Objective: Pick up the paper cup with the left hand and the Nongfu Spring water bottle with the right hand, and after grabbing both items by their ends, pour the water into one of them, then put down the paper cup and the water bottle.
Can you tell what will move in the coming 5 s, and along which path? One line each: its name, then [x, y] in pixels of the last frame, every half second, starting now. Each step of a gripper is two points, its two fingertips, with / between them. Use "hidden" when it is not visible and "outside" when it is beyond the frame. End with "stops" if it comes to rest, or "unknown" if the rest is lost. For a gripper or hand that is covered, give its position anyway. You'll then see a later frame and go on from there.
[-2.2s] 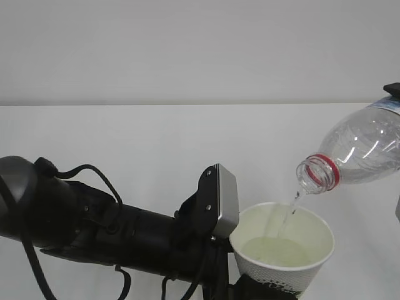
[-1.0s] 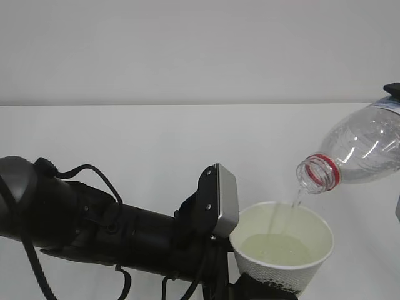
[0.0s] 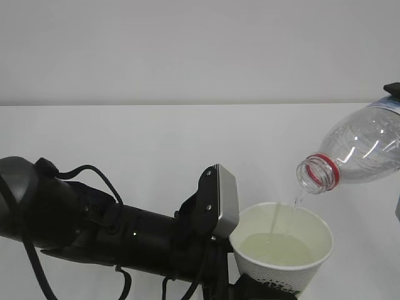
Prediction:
clear plastic water bottle with red neck ring: [363, 146] [363, 146] [363, 146] [363, 146] [363, 146] [363, 146] [363, 146] [363, 146] [363, 145] [364, 143] [364, 137]

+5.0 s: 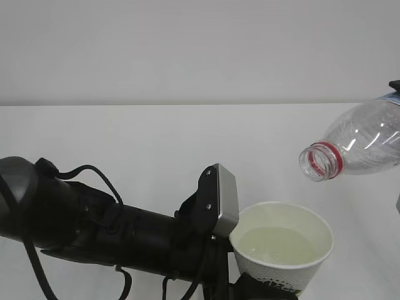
clear plastic water bottle with red neck ring: [364, 137] [366, 130] [375, 101] [385, 86] [397, 105] [394, 102] [394, 111] [393, 137] [388, 155] [382, 157] [376, 144]
robot's right gripper: [385, 124]/[395, 88] [384, 124]/[397, 88] [380, 120]/outside [381, 103]/outside [394, 73]/outside outside outside outside [399, 122]/outside [370, 155]/[399, 154] [347, 146]/[374, 145]

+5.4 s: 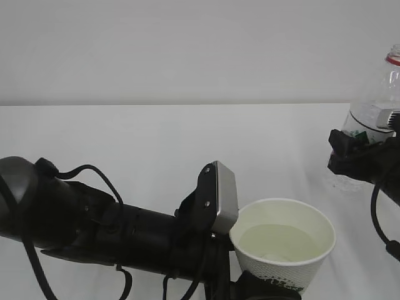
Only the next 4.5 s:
clear plastic water bottle with red neck ring: [369, 126] [354, 119] [342, 113] [337, 110] [333, 107] [333, 107] [334, 112] [334, 119] [333, 121] [332, 122]
robot's right gripper: [335, 138]/[361, 137] [323, 132]/[347, 131] [312, 126]/[335, 125] [306, 125]/[328, 124] [305, 120]/[328, 119] [306, 120]/[328, 119] [306, 126]/[329, 125] [307, 130]/[330, 129] [303, 128]/[334, 127] [303, 128]/[334, 126]

